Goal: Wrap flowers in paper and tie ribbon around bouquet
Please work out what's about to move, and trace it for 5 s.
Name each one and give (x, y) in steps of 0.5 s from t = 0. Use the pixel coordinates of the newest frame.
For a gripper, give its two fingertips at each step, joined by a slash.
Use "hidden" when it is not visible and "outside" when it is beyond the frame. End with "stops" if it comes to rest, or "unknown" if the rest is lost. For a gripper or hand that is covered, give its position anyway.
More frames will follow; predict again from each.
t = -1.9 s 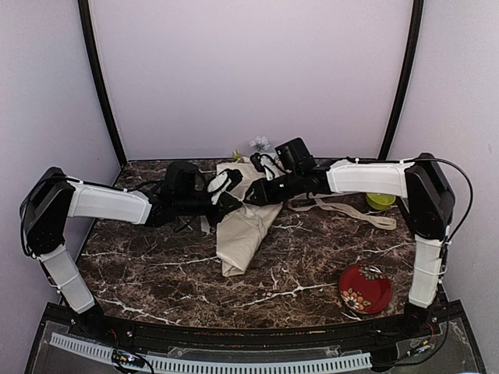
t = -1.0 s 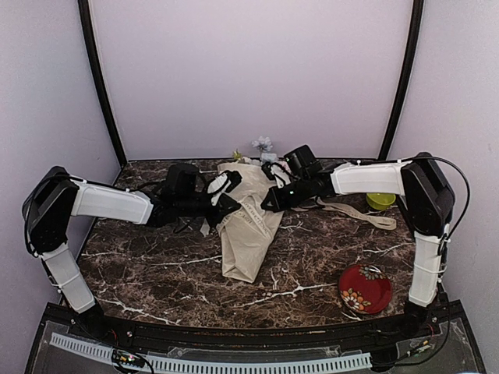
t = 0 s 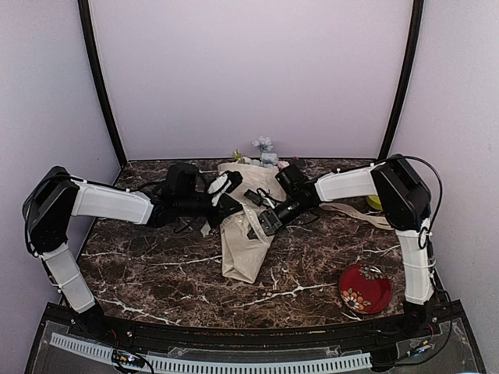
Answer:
cream printed ribbon: (244, 219) (245, 221) (245, 221) (245, 221) (244, 222) (244, 223) (246, 225) (248, 233) stops
robot's left gripper: (242, 207)/(242, 208) (242, 211)/(243, 211) (244, 210)/(245, 211) (244, 210)/(245, 211) (243, 212)/(244, 213) (243, 213)/(244, 213) (247, 214)/(247, 215) (252, 230)/(253, 231) stops
robot's right gripper: (249, 237)/(249, 237) (259, 222)/(265, 223) (266, 216)/(267, 216) (260, 204)/(260, 204) (257, 199)/(257, 199) (247, 225)/(247, 225) (245, 234)/(245, 234) (248, 240)/(250, 241) (261, 228)/(267, 232) (256, 221)/(259, 222) (260, 245)/(261, 245)

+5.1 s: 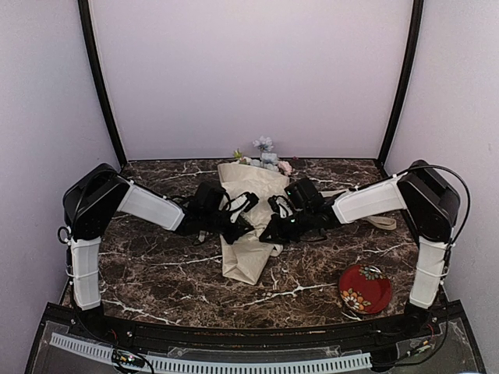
robot's left gripper: (251, 229)/(252, 229) (251, 228)/(252, 229) (250, 227)/(251, 228) (249, 227)/(250, 227) (249, 225)/(250, 226) (250, 222)/(250, 222) (249, 224)/(251, 225) (230, 206)/(238, 218) (202, 214)/(207, 227) (208, 226)/(210, 232) (195, 217)/(195, 217)
robot's right gripper: (260, 240)/(261, 240) (256, 232)/(263, 232) (250, 228)/(260, 225) (256, 243)/(264, 239) (258, 240)/(261, 238) (253, 241)/(253, 241) (254, 235)/(254, 235) (260, 232)/(260, 232) (261, 234)/(261, 234) (261, 233)/(261, 233) (267, 234)/(267, 234)

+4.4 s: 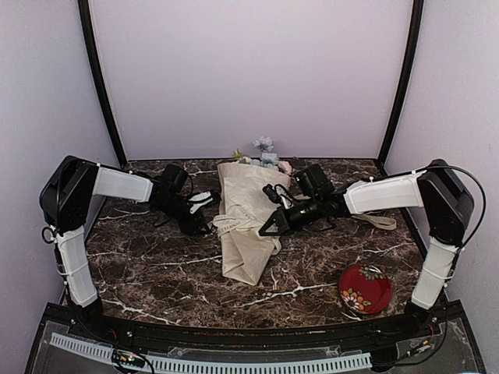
robot's left gripper: (205, 222)/(209, 233) (195, 218)/(196, 218) (196, 213)/(197, 213) (185, 200)/(193, 207) (233, 193)/(241, 207) (240, 211)/(246, 221) (226, 203)/(227, 204) (206, 185)/(206, 185) (227, 195)/(228, 196) (227, 197)/(232, 210) (249, 200)/(251, 212)
robot's right gripper: (261, 233)/(261, 233) (266, 234)/(266, 234) (280, 236)/(280, 236) (281, 244)/(281, 244) (280, 245)/(280, 245) (280, 245)/(280, 245) (285, 246)/(285, 246) (289, 247)/(289, 247) (284, 237)/(284, 237) (278, 230)/(278, 230) (272, 220)/(272, 220)

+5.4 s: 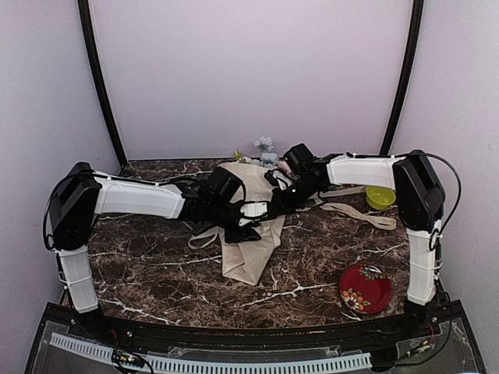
robot's left gripper: (258, 225)/(259, 238) (256, 224)/(257, 233) (258, 227)/(259, 236) (254, 226)/(255, 231) (253, 231)/(253, 232) (254, 219)/(255, 224) (236, 212)/(242, 224) (230, 214)/(236, 227) (226, 212)/(231, 222) (228, 217)/(228, 218) (231, 203)/(231, 204)
robot's right gripper: (268, 214)/(269, 214) (270, 219)/(270, 219) (269, 219)/(270, 219) (270, 221)/(270, 221) (270, 222)/(270, 222) (270, 222)/(270, 222) (273, 221)/(278, 220) (273, 221)/(280, 219) (270, 225)/(279, 223) (264, 232)/(273, 230) (258, 215)/(266, 213)

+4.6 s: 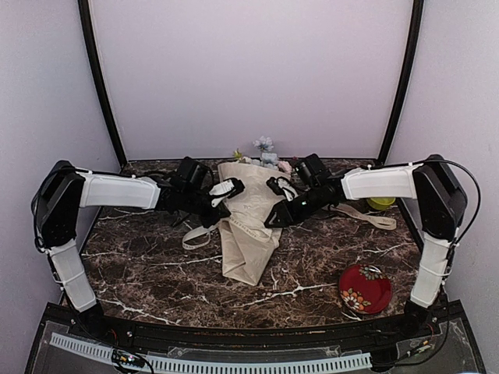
cream printed ribbon: (237, 229) (237, 225) (237, 222) (238, 221) (239, 218) (238, 218) (238, 218) (236, 218) (239, 210) (241, 200) (242, 197)
robot's left gripper: (228, 213)/(229, 214) (231, 203)/(231, 204) (229, 202)/(232, 207) (219, 209)/(225, 219) (223, 214)/(227, 222) (209, 208)/(216, 220) (217, 205)/(222, 213) (221, 207)/(221, 208) (201, 150)/(201, 150) (214, 80)/(214, 80) (248, 85)/(249, 85)
robot's right gripper: (266, 226)/(274, 224) (253, 221)/(261, 218) (246, 216)/(247, 216) (255, 215)/(255, 215) (256, 209)/(256, 209) (262, 208)/(263, 208) (262, 210)/(264, 210) (263, 214)/(265, 213) (263, 214)/(268, 213) (256, 182)/(266, 178) (251, 137)/(259, 134)

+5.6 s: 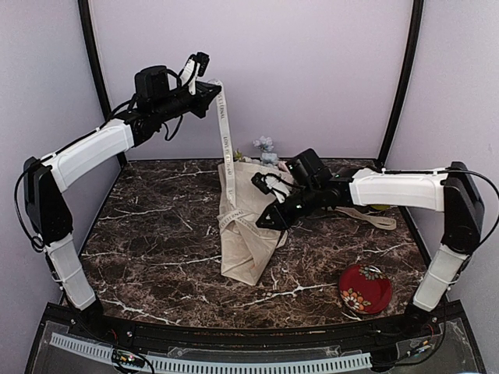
cream printed ribbon: (236, 195) (236, 195) (236, 195) (238, 203) (242, 212) (245, 211) (247, 211) (248, 205) (246, 200) (245, 209) (244, 217)
robot's left gripper: (219, 89)/(220, 89) (220, 91)/(220, 91) (220, 94)/(221, 94) (218, 105)/(219, 105) (214, 128)/(215, 129) (192, 146)/(193, 146) (169, 157)/(170, 157) (151, 160)/(152, 160) (160, 164)/(161, 164) (175, 165)/(176, 165) (176, 165)/(177, 165)
robot's right gripper: (258, 224)/(262, 221) (250, 234)/(257, 228) (252, 233)/(256, 229) (256, 232)/(256, 232) (242, 213)/(242, 213) (276, 179)/(276, 179) (312, 193)/(312, 193) (313, 172)/(313, 172) (301, 148)/(301, 148) (300, 220)/(300, 220) (305, 228)/(319, 231)

